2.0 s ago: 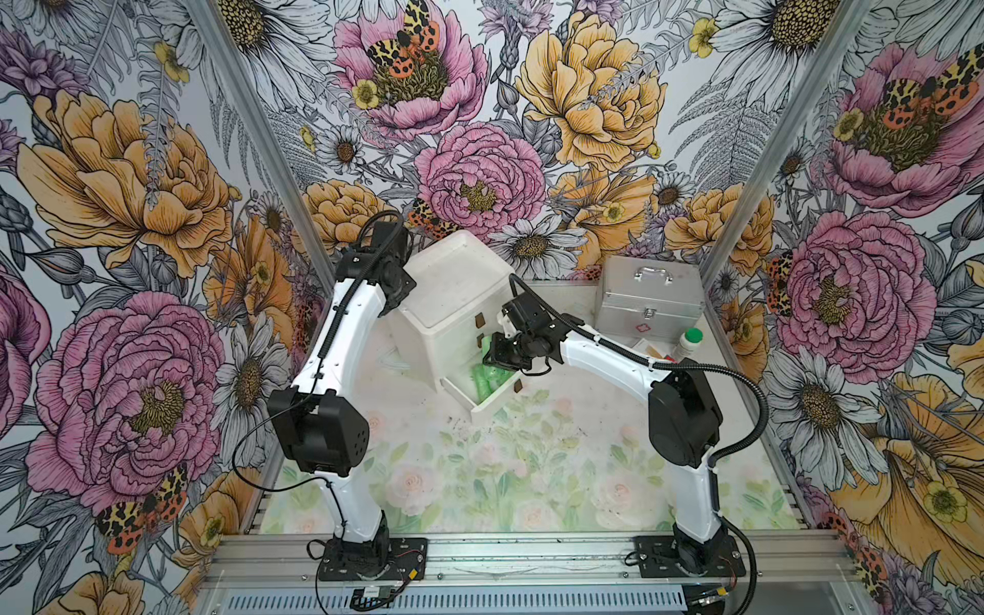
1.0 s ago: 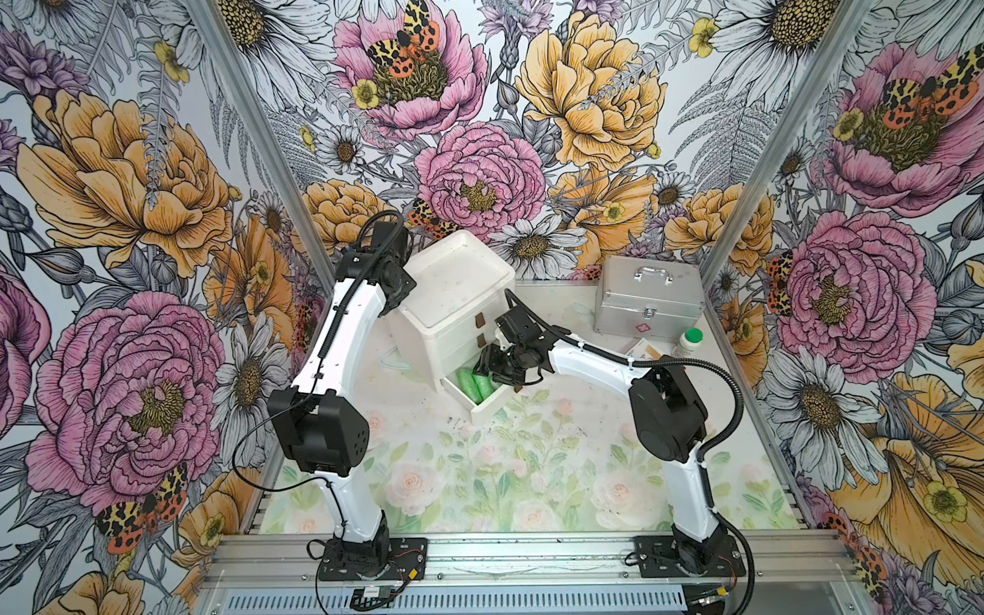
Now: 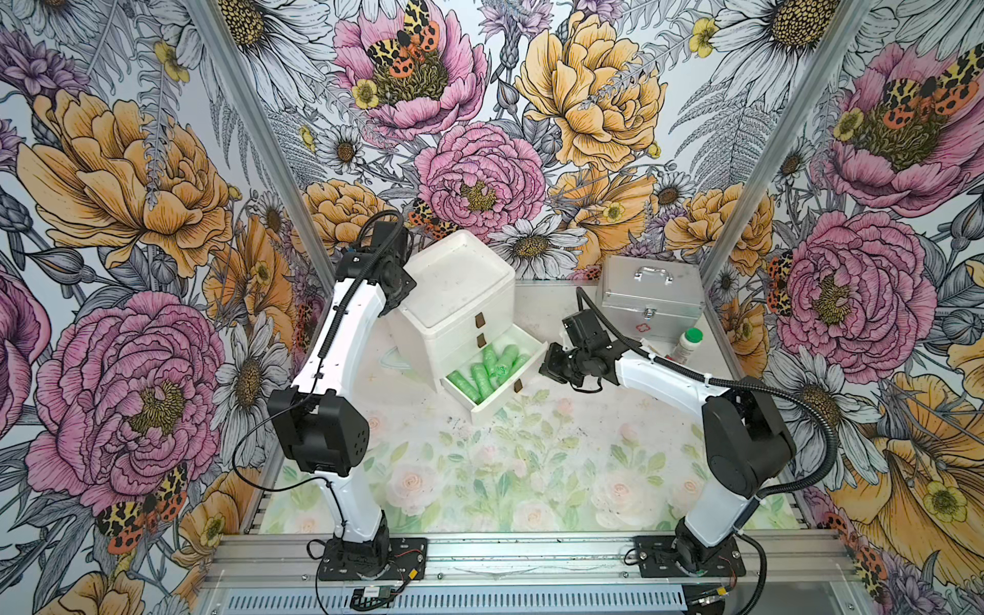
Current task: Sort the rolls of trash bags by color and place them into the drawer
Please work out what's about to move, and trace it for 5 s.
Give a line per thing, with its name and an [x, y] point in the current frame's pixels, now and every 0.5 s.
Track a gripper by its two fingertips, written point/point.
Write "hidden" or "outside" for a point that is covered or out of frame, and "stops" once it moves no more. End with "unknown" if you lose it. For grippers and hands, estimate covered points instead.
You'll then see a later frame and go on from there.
white plastic drawer: [489, 374] [480, 366] [472, 359] [463, 352] stops
left gripper: [391, 311]/[403, 301] [391, 311]/[403, 302] [391, 312]/[403, 302] [391, 312]/[403, 303] [391, 312]/[403, 303] [391, 312]/[403, 303] [391, 312]/[403, 303] [391, 313]/[404, 304] [394, 326]/[406, 319] [391, 317]/[410, 304] [345, 282]/[361, 267]
right gripper: [540, 372]/[544, 366] [523, 365]/[528, 359] [507, 359]/[511, 353] [490, 352]/[495, 346] [487, 349]/[492, 344] [501, 354]/[504, 349] [490, 347]/[495, 343] [490, 345]/[495, 341] [492, 347]/[496, 342] [495, 350]/[499, 346] [523, 339]/[517, 322]

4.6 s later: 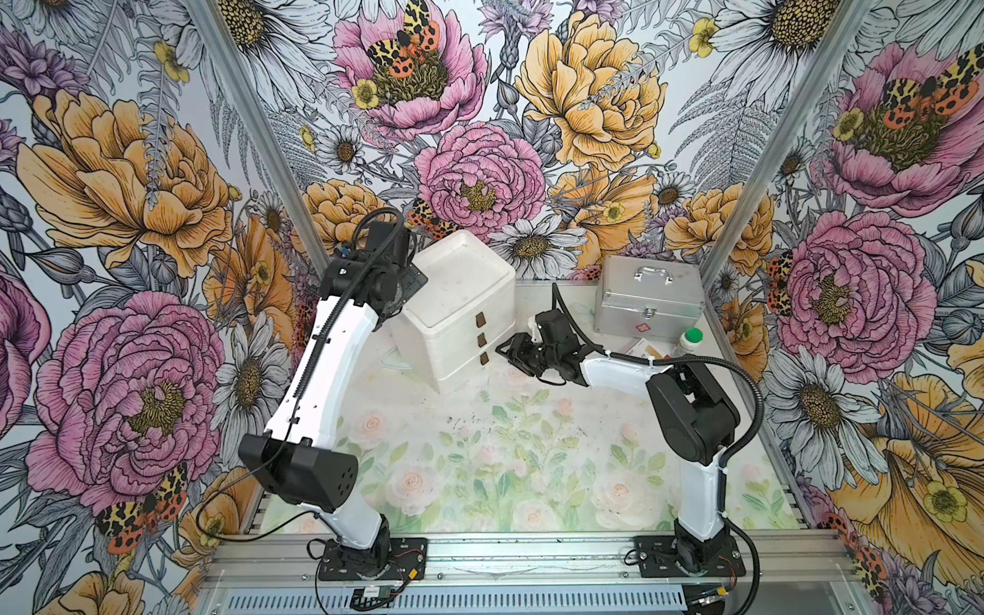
left gripper: [391, 315]/[411, 301] [338, 277]/[354, 261] [342, 330]/[366, 332] [364, 371]/[393, 366] [369, 362]/[400, 357] [373, 353]/[407, 348] stops
right gripper: [495, 351]/[500, 346] [527, 337]/[520, 318] [592, 359]/[593, 333] [630, 376]/[641, 350] [635, 376]/[648, 356] [639, 375]/[656, 362] stops

